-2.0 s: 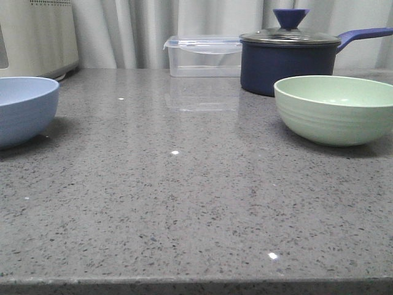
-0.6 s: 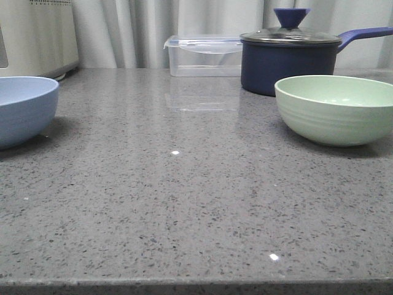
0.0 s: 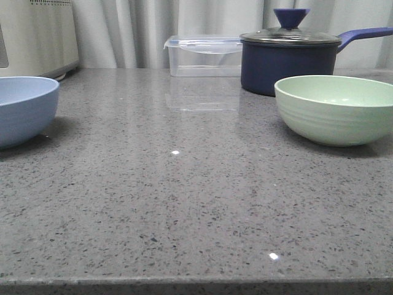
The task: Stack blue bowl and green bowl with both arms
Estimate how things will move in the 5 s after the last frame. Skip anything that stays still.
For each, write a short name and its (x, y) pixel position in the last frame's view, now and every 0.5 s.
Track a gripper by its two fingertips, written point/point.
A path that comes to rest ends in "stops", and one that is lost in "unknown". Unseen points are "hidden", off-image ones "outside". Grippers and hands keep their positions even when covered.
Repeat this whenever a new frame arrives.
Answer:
green bowl: (338, 110) (338, 110) (338, 110) (338, 110) (338, 110) (334, 107) (319, 97) (236, 90) (174, 96) (165, 107) (164, 111)
robot's right gripper: outside outside outside outside (366, 60)/outside (362, 82)/(382, 84) (368, 80)/(370, 80) (273, 48)/(275, 49) (211, 75)/(213, 75) (204, 75)/(219, 77) (221, 18)/(240, 22)

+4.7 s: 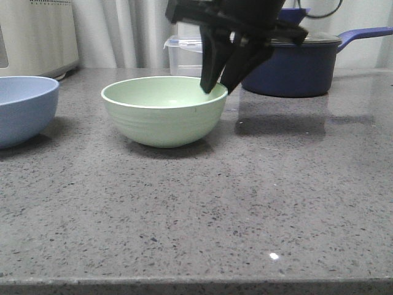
blue bowl: (17, 111) (17, 111) (17, 111) (17, 111) (17, 111) (17, 111) (17, 111) (17, 111) (17, 111) (17, 111) (22, 81)
robot's right gripper: (204, 65)/(221, 68) (240, 23)/(257, 26) (260, 77)/(260, 77) (242, 100)/(242, 100) (229, 104)/(229, 104) (224, 100)/(224, 100) stops

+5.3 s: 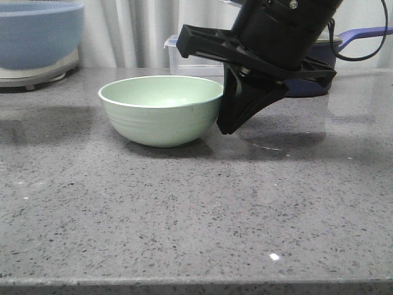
blue bowl: (29, 35) (103, 37) (143, 50) (151, 53) (159, 84) stops
robot's right gripper: (224, 100)/(224, 100) (224, 100)/(224, 100) (224, 100)/(224, 100) (224, 100)/(224, 100) (224, 100)/(224, 100) (226, 102)/(226, 102) (271, 101)/(271, 101) outside outside outside outside

